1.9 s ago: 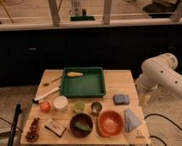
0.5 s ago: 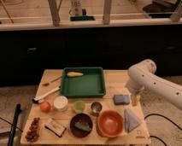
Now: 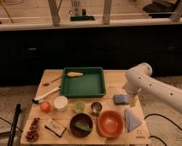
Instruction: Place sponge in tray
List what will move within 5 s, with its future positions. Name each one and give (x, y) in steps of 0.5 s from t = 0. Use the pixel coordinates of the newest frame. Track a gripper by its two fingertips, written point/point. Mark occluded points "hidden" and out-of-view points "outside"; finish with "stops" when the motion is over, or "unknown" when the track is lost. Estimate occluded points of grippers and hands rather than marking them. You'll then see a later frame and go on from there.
blue sponge: (121, 99) (121, 99) (121, 99) (121, 99) (121, 99) (121, 99) (121, 99) (121, 100) (121, 100) (119, 99) (116, 97)
robot's right gripper: (130, 105)/(122, 88) (130, 106)/(121, 89) (129, 106)/(121, 90) (129, 107)/(121, 92) (129, 108)/(121, 93) (129, 109)/(122, 93) (128, 108)/(120, 93) (127, 107)/(119, 92) (124, 103)/(120, 96) (122, 99)/(121, 99) (124, 98)/(124, 97)

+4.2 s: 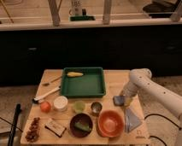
blue sponge: (121, 101) (118, 98) (115, 96) (112, 93) (109, 91) (106, 88) (104, 86) (101, 83) (98, 82) (98, 82) (97, 82)
robot's right gripper: (122, 101)/(120, 97) (122, 99)/(122, 98) (125, 96)/(125, 95) (123, 94)/(123, 93) (120, 91)/(119, 90) (115, 88)/(114, 87) (110, 85)/(109, 84) (104, 82)/(103, 81) (99, 80)/(98, 79) (98, 80)/(97, 79) (97, 80)/(97, 80)

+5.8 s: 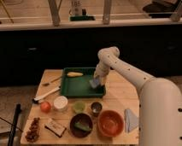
blue sponge: (96, 83) (96, 83) (94, 84) (91, 85) (89, 84) (87, 85) (86, 85) stops
robot's right gripper: (97, 81)/(96, 80) (96, 81)/(96, 80) (94, 82)/(93, 81) (92, 82)/(91, 82) (89, 82)/(88, 81) (87, 82)/(86, 82) (86, 83)/(84, 82) (89, 87)/(80, 81) (91, 88)/(77, 80) stops

